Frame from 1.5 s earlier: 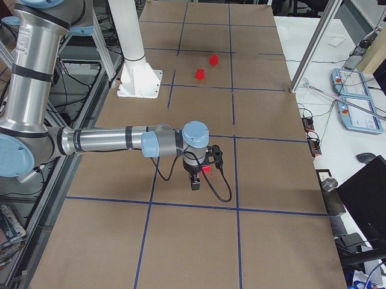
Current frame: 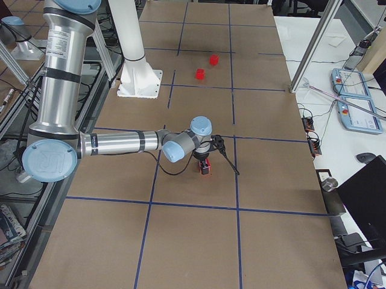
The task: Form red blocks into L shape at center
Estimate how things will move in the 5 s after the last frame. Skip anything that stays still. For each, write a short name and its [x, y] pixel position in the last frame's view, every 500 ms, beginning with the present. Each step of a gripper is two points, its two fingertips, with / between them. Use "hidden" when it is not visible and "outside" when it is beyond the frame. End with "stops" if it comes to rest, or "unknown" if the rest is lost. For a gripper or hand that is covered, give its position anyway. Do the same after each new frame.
red block: [206, 167] [206, 166] [205, 165] [204, 154] [204, 121] [202, 96] [200, 84] stops
robot's right gripper: [198, 157]/[203, 172] [198, 157]/[203, 172] [199, 160]/[203, 171] [202, 148]/[205, 156] [202, 112]/[204, 119] [198, 86]/[198, 93] [197, 80]/[197, 86] stops

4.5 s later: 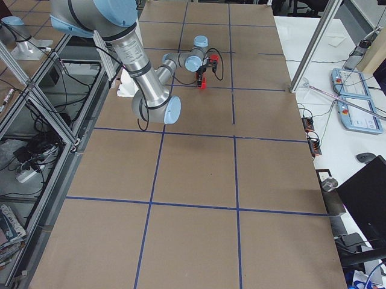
robot's left gripper: outside outside outside outside outside [215, 11]/[212, 14] [214, 33]/[212, 36] [203, 53]/[200, 57] [196, 61]/[192, 68] [198, 66]/[195, 74] [199, 69]/[197, 77]
robot's right gripper: [200, 81]/[199, 86] [200, 81]/[199, 87] [200, 81]/[200, 88] [200, 76]/[199, 86] [202, 71]/[201, 82] [203, 78]/[202, 90] [202, 90]/[204, 103] [202, 99]/[204, 112] stops

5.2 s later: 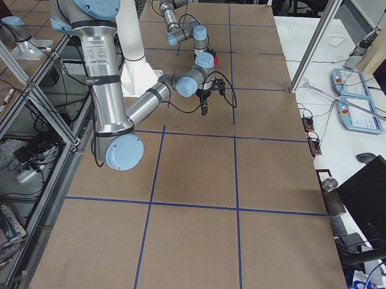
robot's left gripper: [199, 70]/[197, 77] [201, 71]/[200, 76] [210, 67]/[209, 72] [214, 72]/[213, 77] [215, 78]/[215, 83] [211, 81]/[211, 86] [210, 82]/[210, 87] [209, 82]/[208, 88] [208, 83]/[208, 88] [208, 81]/[208, 89] [208, 79]/[208, 88]

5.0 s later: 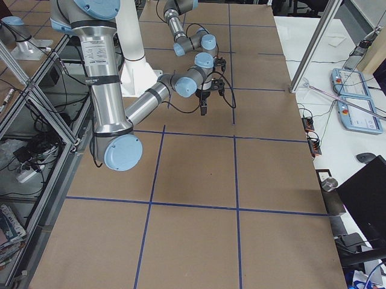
red block: hidden hidden [213, 60] [214, 60] [214, 61] [214, 61] [214, 61] [215, 62] [215, 63] [211, 68] [209, 72]
robot's left gripper: [208, 79]/[208, 88] [216, 70]/[215, 79] [220, 55]/[217, 63] [220, 51]/[216, 58] [218, 52]/[214, 59] [217, 54]/[212, 61] [215, 56]/[211, 62] [214, 58]/[212, 62] [216, 59]/[216, 63] [210, 65]/[214, 69] [204, 69]/[210, 72]

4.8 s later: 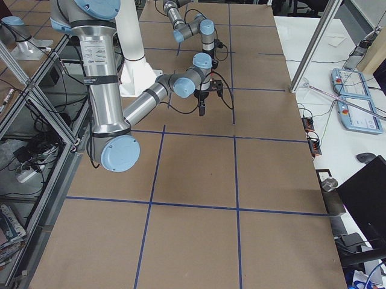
robot's left gripper: [205, 68]/[211, 71] [203, 70]/[210, 72] [203, 71]/[210, 72] [203, 72]/[211, 73] [202, 73]/[210, 73] [202, 74]/[210, 74] [203, 74]/[210, 74] stops

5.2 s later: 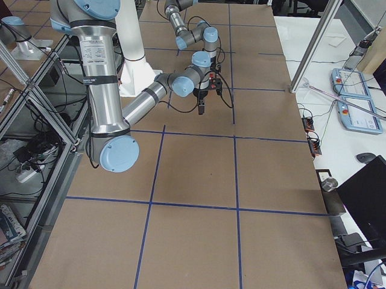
robot's left gripper: [202, 77]/[212, 77] [201, 76]/[214, 76] [202, 67]/[215, 69] [201, 47]/[212, 51] [205, 29]/[213, 35] [212, 8]/[215, 13] outside outside stops
robot's right gripper: [199, 101]/[200, 114] [199, 101]/[200, 114] [200, 102]/[201, 115] [204, 106]/[204, 119] [210, 115]/[209, 130] [208, 133]/[208, 150] [204, 148]/[203, 165] [201, 154]/[201, 172] [201, 157]/[203, 176] [198, 162]/[201, 181] [197, 170]/[199, 190]

